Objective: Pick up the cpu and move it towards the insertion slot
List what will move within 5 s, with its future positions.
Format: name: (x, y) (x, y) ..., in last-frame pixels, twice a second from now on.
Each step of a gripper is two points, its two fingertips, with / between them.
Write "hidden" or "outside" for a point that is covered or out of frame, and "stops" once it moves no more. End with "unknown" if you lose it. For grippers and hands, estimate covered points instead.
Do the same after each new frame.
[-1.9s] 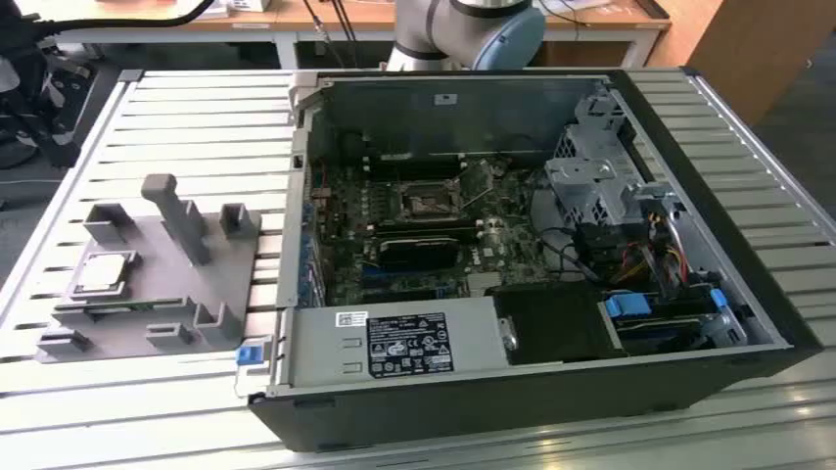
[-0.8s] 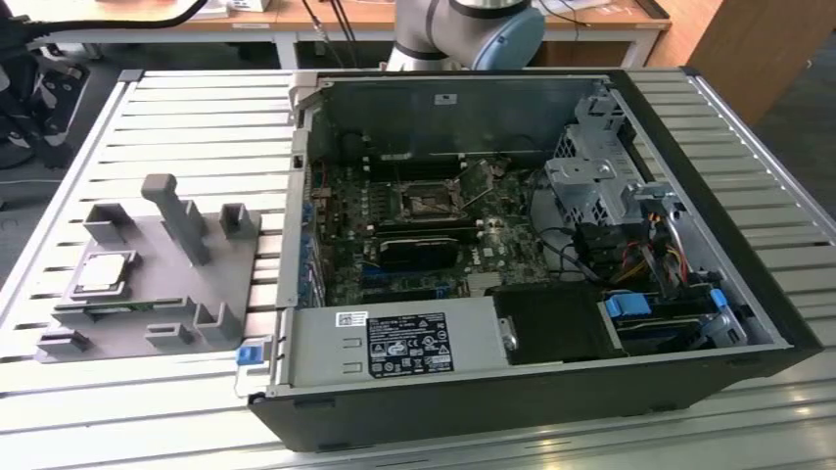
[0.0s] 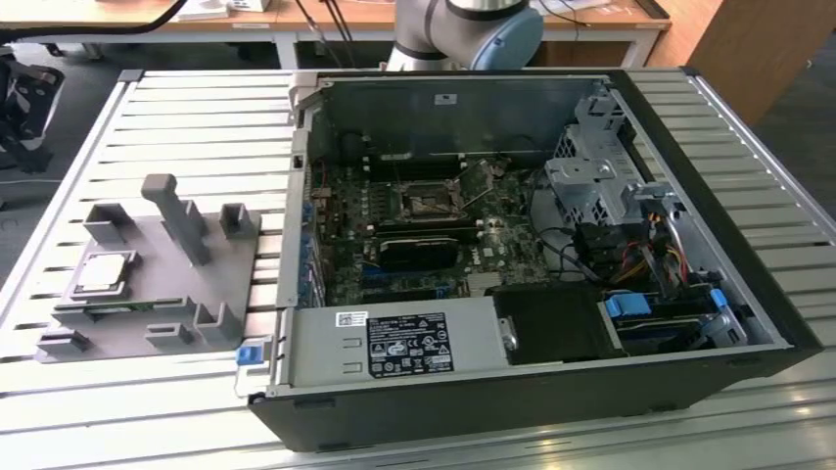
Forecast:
gripper: (44, 165)/(43, 165) (34, 169)/(33, 169) (36, 176)/(34, 176) (51, 180)/(26, 181) (65, 185)/(20, 187) (73, 191)/(20, 194) (77, 197)/(24, 199) (78, 202)/(26, 205) (79, 206)/(27, 209) (80, 210)/(30, 213) (83, 215)/(33, 218)

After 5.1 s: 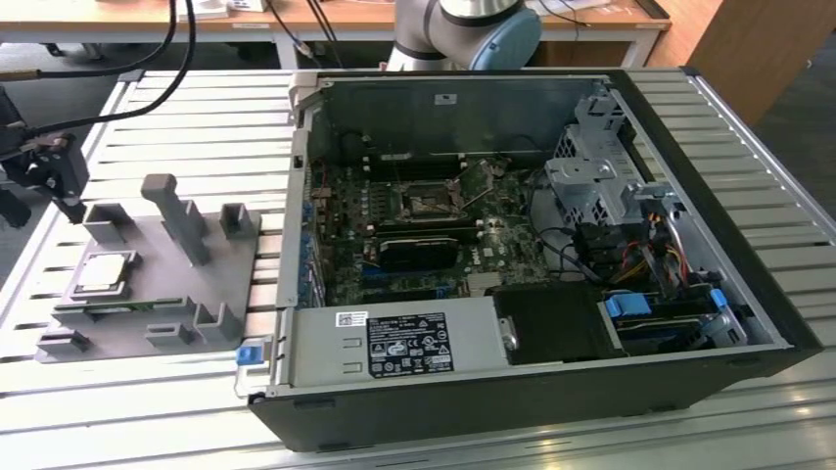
gripper: (84, 216)/(34, 219) (87, 220)/(37, 223) (90, 225)/(42, 228) (95, 230)/(47, 233) (99, 235)/(51, 238) (104, 239)/(51, 243) (107, 243)/(54, 246) (111, 247)/(59, 251) (113, 250)/(62, 254) (115, 253)/(65, 256) (118, 255)/(67, 259)

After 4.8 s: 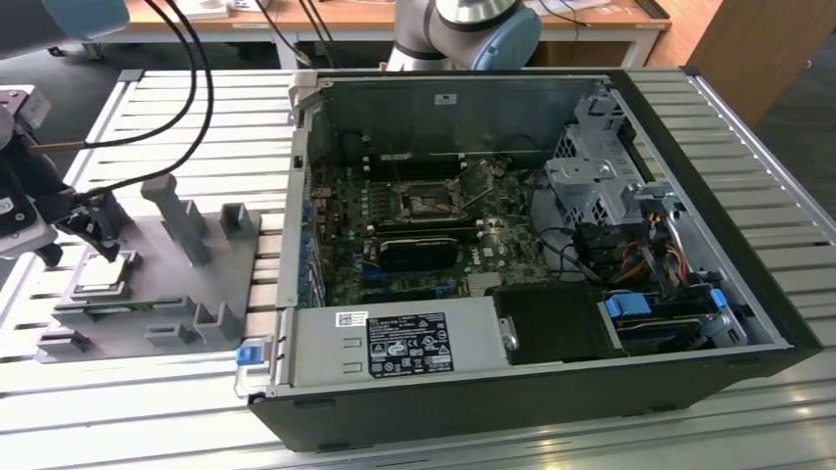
gripper: (117, 254)/(66, 257) (120, 258)/(70, 261) (123, 262)/(74, 265) (126, 266)/(78, 269) (128, 268)/(80, 271) (129, 269)/(82, 272) stops

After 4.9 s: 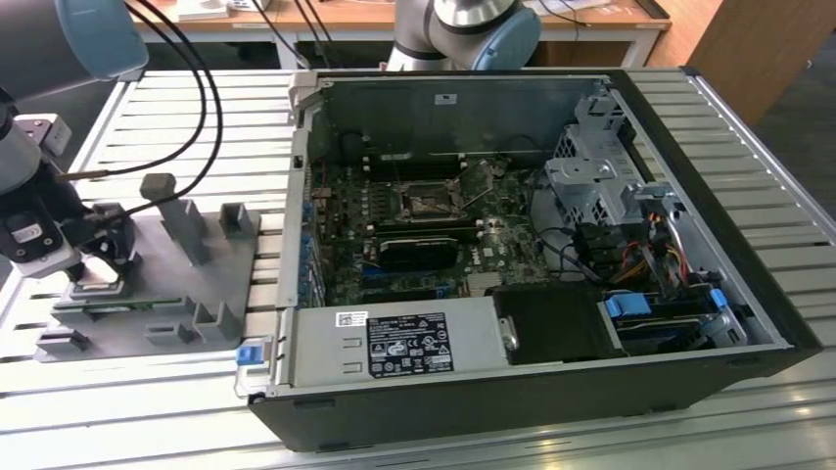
silver square CPU: (101, 270) (98, 267) (96, 265) (94, 264) (93, 262) (92, 261) (91, 261) (90, 260) (88, 258) stops
gripper: (126, 269)/(88, 272) (124, 266)/(85, 269) (121, 263)/(83, 266) (121, 263)/(82, 265) (121, 262)/(82, 264) (121, 260)/(82, 263) (120, 259)/(81, 262) (119, 258)/(80, 261) (118, 256)/(78, 259) stops

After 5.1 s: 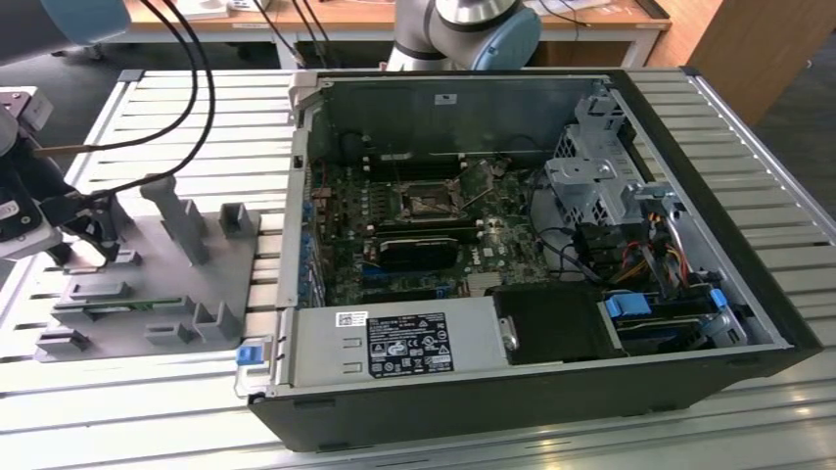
silver square CPU: (84, 255) (83, 254) (81, 252) (79, 250) (77, 248) (74, 245) (72, 242) (69, 239) (66, 235) (62, 231) (58, 227)
gripper: (115, 253)/(75, 255) (114, 251)/(74, 254) (113, 250)/(73, 253) (111, 248)/(70, 251) (109, 245)/(68, 248) (106, 243)/(65, 246) (104, 241)/(63, 243) (102, 238)/(60, 241) (99, 234)/(57, 237) (95, 229)/(52, 232) (91, 224)/(47, 227)

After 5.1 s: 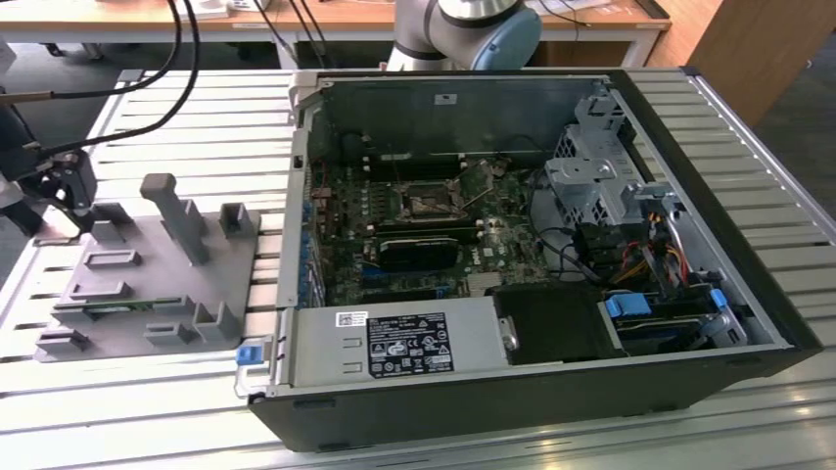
silver square CPU: (58, 226) (53, 221) (47, 216) (42, 210) (36, 204) (31, 198) (25, 192) (20, 185) (14, 176) (8, 166) (3, 158)
gripper: (90, 223)/(46, 226) (86, 218)/(41, 221) (80, 211)/(35, 214) (76, 206)/(29, 208) (71, 200)/(24, 203) (68, 194)/(20, 197) (63, 187)/(14, 190) (58, 180)/(8, 182) (53, 173)/(3, 175) (47, 164)/outside (41, 155)/outside

